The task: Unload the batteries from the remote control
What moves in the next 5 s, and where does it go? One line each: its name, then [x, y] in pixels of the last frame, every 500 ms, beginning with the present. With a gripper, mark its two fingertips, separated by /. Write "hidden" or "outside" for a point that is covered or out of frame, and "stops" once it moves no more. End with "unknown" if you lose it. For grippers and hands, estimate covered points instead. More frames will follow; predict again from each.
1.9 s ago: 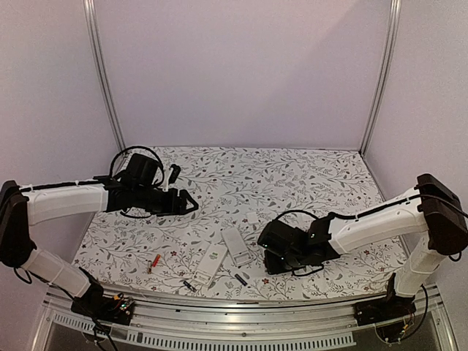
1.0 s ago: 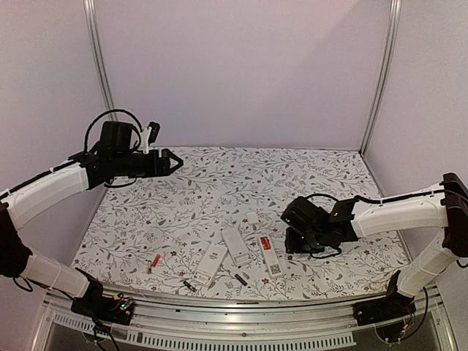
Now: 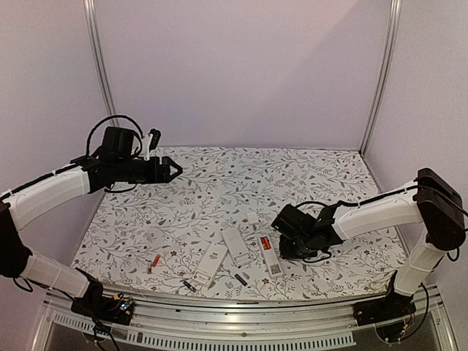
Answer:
thin clear-handled screwdriver: hidden [260, 209] [227, 201] [220, 212] [221, 215] [220, 210] [219, 204] [215, 204] [215, 205] [214, 206] [232, 200]
robot's left gripper: [164, 172]/[182, 171] [176, 164]/[188, 168] [207, 185]/[208, 191] [212, 194]/[213, 195] [214, 196]/[214, 196] [208, 188]/[208, 188] [200, 180]/[200, 180] [196, 179]/[196, 179] [196, 180]/[196, 180] [195, 184]/[195, 184] [207, 195]/[209, 198]
robot's right gripper: [287, 250]/[290, 250] [268, 227]/[270, 227] [235, 221]/[237, 220] [227, 227]/[229, 226] [229, 229]/[231, 227] [236, 224]/[258, 217] [232, 211]/[243, 211] [219, 211]/[224, 209] [218, 213]/[222, 212] [219, 213]/[221, 212] [231, 211]/[233, 211]

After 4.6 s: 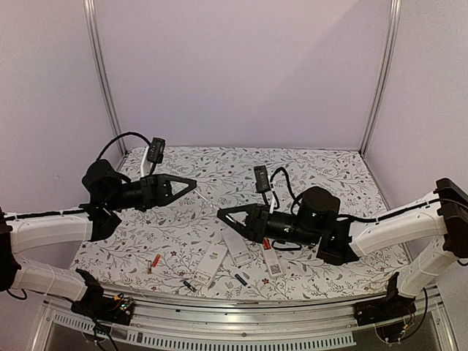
slim white remote with QR label: [270, 255] [270, 255] [270, 255] [270, 255] [279, 251] [279, 248] stops
thin clear-handled screwdriver: [214, 206] [234, 200] [280, 197] [295, 200] [296, 200] [296, 217] [295, 232] [292, 240] [289, 247] stops
small white battery cover: hidden [252, 217] hidden hidden hidden hidden [306, 216] stops
robot's left gripper: [195, 184]/[195, 184] [208, 196]/[211, 199] [256, 218]/[263, 224] [278, 229]/[287, 236] [271, 236]/[280, 244] [259, 246]/[268, 256] [258, 249]/[267, 261] [259, 249]/[265, 258] stops
robot's right gripper: [219, 213]/[221, 212] [234, 210]/[236, 210] [283, 204]/[286, 204] [297, 206]/[300, 207] [298, 207]/[301, 207] [298, 213]/[302, 213] [299, 238]/[302, 238] [293, 250]/[296, 250] [292, 253]/[296, 253] stops

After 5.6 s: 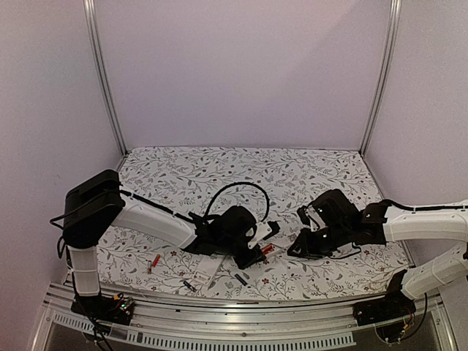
red battery: [267, 249] [279, 254] [316, 271] [350, 286] [369, 292] hidden hidden hidden hidden hidden hidden

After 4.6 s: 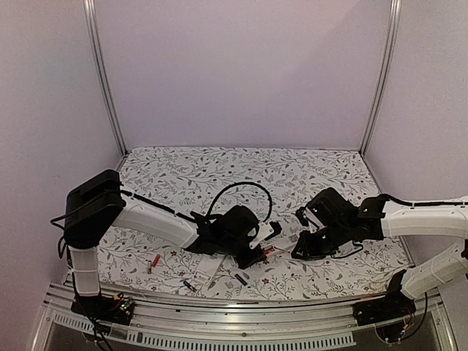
thin clear-handled screwdriver: [290, 252] [288, 253] [288, 254] [280, 254] [288, 252] [290, 253] [290, 254] [287, 254] [283, 254] [285, 253] [288, 253]
robot's right gripper: [294, 255]/[297, 255] [291, 258]/[295, 257] [290, 258]/[293, 259] [283, 257]/[286, 258] [293, 255]/[297, 255] [292, 258]/[296, 258] [292, 260]/[295, 260] [290, 260]/[293, 260] [287, 260]/[290, 261] [292, 257]/[295, 258] [293, 255]/[296, 255]

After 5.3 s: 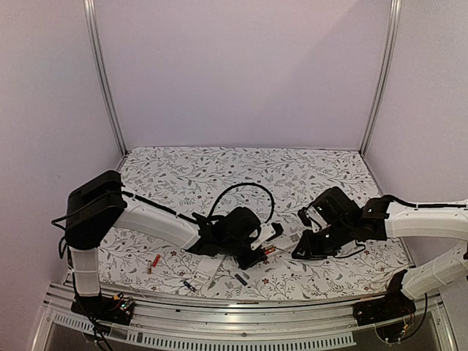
robot's left gripper: [260, 249]/[265, 257] [260, 249]/[265, 257] [260, 249]/[265, 257] [260, 249]/[265, 257] [260, 249]/[265, 257] [260, 249]/[265, 257] [260, 249]/[265, 257] [260, 249]/[265, 257] [261, 248]/[265, 257] [261, 248]/[265, 257] [261, 257]/[270, 271]
robot's right gripper: [293, 257]/[296, 257] [291, 258]/[295, 259] [284, 257]/[287, 258] [295, 256]/[298, 257] [294, 258]/[298, 258] [291, 258]/[294, 258] [291, 259]/[294, 260] [290, 260]/[293, 261] [283, 259]/[286, 260] [294, 261]/[297, 262] [299, 257]/[302, 258]

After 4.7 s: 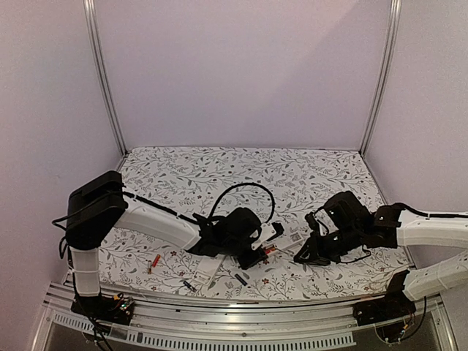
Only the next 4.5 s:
slim white remote with QR label: [282, 244] [280, 245] [278, 246] [275, 245] [273, 244] [272, 245] [273, 246] [273, 246] [273, 246] [269, 249]
thin clear-handled screwdriver: [292, 256] [301, 251] [304, 249] [287, 249] [271, 249] [274, 246] [283, 242] [279, 244] [285, 240] [275, 246]
red battery: [270, 251] [274, 254] [277, 257] hidden hidden hidden [287, 249] [287, 249] [287, 249] [280, 243]
small white battery cover: [306, 216] [306, 216] [306, 216] [282, 216] [258, 217] [252, 217] stops
robot's left gripper: [261, 248]/[265, 257] [267, 263]/[276, 277] [262, 235]/[273, 244] [247, 231]/[259, 236] [234, 218]/[246, 222] [241, 214]/[253, 219] [237, 219]/[249, 224] [235, 220]/[248, 226] [234, 221]/[247, 227] [235, 224]/[247, 231]
robot's right gripper: [295, 261]/[298, 262] [304, 254]/[308, 255] [306, 251]/[309, 252] [297, 249]/[300, 250] [269, 250]/[271, 250] [287, 238]/[290, 238] [284, 244]/[287, 244] [280, 244]/[283, 244] [286, 241]/[289, 241] [276, 252]/[279, 251]

